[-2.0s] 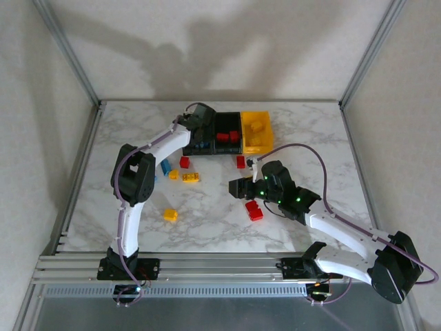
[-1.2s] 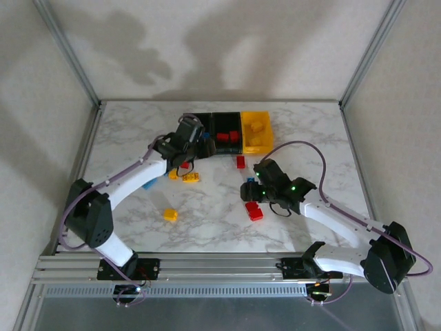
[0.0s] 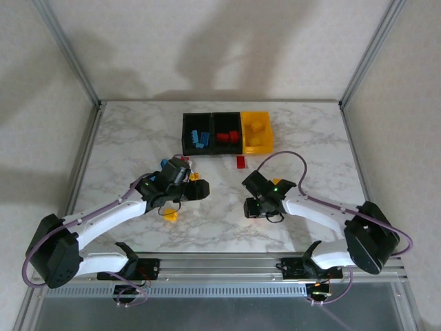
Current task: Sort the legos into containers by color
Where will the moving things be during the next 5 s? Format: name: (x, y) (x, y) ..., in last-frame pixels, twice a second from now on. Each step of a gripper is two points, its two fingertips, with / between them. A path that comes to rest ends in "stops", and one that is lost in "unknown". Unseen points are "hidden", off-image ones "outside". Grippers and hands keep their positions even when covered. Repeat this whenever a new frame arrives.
robot's left gripper: (194, 190)/(207, 189) (188, 179)/(202, 175) (184, 168)/(198, 162) (183, 168)/(197, 162) (183, 167)/(196, 162) (185, 169)/(198, 163) (200, 168)/(214, 165) (201, 171)/(215, 168) (201, 171)/(215, 168) (194, 174)/(208, 170) (189, 165)/(203, 158)
robot's right gripper: (250, 212)/(259, 211) (236, 163)/(246, 163) (227, 132)/(235, 132) (221, 135)/(230, 135) (218, 135)/(230, 136) (223, 135)/(236, 135) (238, 160)/(252, 161) (236, 167)/(249, 167) (237, 164)/(244, 165) (237, 163)/(243, 163) (225, 135)/(231, 135)

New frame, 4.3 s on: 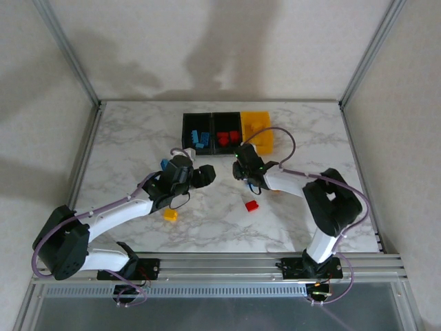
robot's left gripper: (198, 174)/(212, 170) (189, 169)/(203, 163) (188, 165)/(202, 159) (187, 167)/(201, 161) (187, 168)/(201, 162) (191, 167)/(205, 161) (195, 184)/(210, 181) (196, 197)/(211, 194) (195, 198)/(210, 195) (195, 196)/(209, 192) (190, 179)/(204, 174)
robot's right gripper: (238, 169)/(244, 169) (227, 142)/(234, 142) (224, 132)/(231, 132) (221, 129)/(229, 130) (220, 130)/(229, 131) (226, 122)/(238, 123) (249, 169)/(264, 170) (248, 200)/(264, 199) (245, 207)/(260, 205) (244, 205)/(253, 203) (230, 160)/(240, 159)

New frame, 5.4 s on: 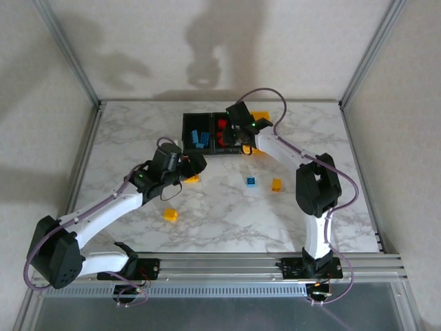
robot's left gripper: (189, 167)/(203, 161) (187, 162)/(201, 155) (186, 163)/(199, 155) (183, 164)/(197, 157) (168, 171)/(183, 163) (138, 172)/(158, 159) (140, 179)/(157, 166) (147, 186)/(158, 178) (147, 187)/(153, 183) (159, 166)/(165, 163) (190, 139)/(196, 137)
robot's right gripper: (228, 138)/(237, 138) (221, 128)/(231, 128) (221, 125)/(233, 126) (222, 126)/(234, 126) (228, 134)/(241, 134) (234, 166)/(247, 164) (236, 167)/(248, 165) (236, 167)/(248, 166) (234, 171)/(246, 169) (221, 188)/(230, 183) (224, 183)/(233, 179)

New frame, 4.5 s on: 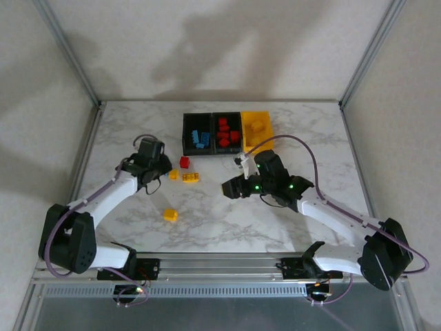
robot's left gripper: (159, 166)/(165, 163) (190, 139)/(196, 137) (200, 132)/(206, 130) (196, 134)/(207, 131) (182, 133)/(195, 129) (156, 163)/(170, 156) (157, 169)/(170, 163) (158, 167)/(167, 163) (160, 165)/(164, 163) (168, 134)/(172, 132) (192, 124)/(196, 122)
robot's right gripper: (221, 188)/(230, 183) (224, 183)/(233, 179) (229, 181)/(239, 177) (231, 182)/(241, 178) (228, 181)/(239, 178) (206, 180)/(218, 175) (197, 184)/(209, 178) (198, 183)/(209, 177) (199, 182)/(211, 176) (206, 173)/(218, 169) (217, 169)/(230, 167)

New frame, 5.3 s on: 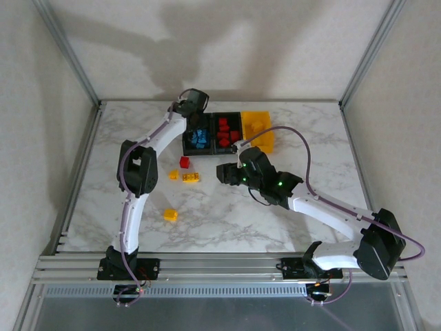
robot's left gripper: (195, 125)/(198, 124) (192, 126)/(201, 123) (186, 125)/(197, 122) (198, 156)/(210, 153) (235, 182)/(251, 181) (245, 180)/(260, 180) (247, 181)/(254, 181) (225, 167)/(232, 166) (198, 143)/(204, 141) (191, 129)/(197, 127) (190, 132)/(198, 130)
robot's right gripper: (219, 169)/(232, 166) (220, 168)/(233, 166) (226, 166)/(240, 164) (250, 164)/(266, 167) (282, 171)/(298, 181) (290, 177)/(305, 188) (291, 176)/(305, 187) (277, 173)/(289, 182) (246, 166)/(258, 171) (238, 164)/(249, 168) (240, 163)/(252, 168)

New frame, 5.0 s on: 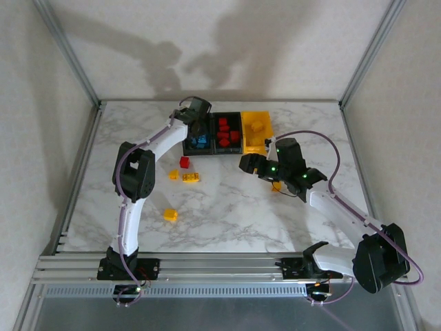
yellow lego brick: (276, 185) (276, 185) (276, 185) (276, 185) (275, 185) hidden hidden (252, 133) stops
robot's left gripper: (190, 132)/(198, 130) (188, 129)/(199, 126) (199, 142)/(213, 140) (217, 179)/(230, 179) (222, 183)/(235, 184) (216, 177)/(229, 176) (202, 159)/(215, 155) (202, 155)/(215, 151) (201, 155)/(213, 150) (185, 164)/(199, 158) (165, 187)/(181, 181)
robot's right gripper: (240, 163)/(252, 168) (241, 162)/(254, 167) (261, 162)/(276, 168) (269, 176)/(283, 181) (272, 184)/(279, 185) (268, 163)/(274, 164) (256, 134)/(263, 135) (251, 129)/(258, 130) (249, 130)/(258, 132) (248, 123)/(259, 125) (237, 154)/(248, 154)

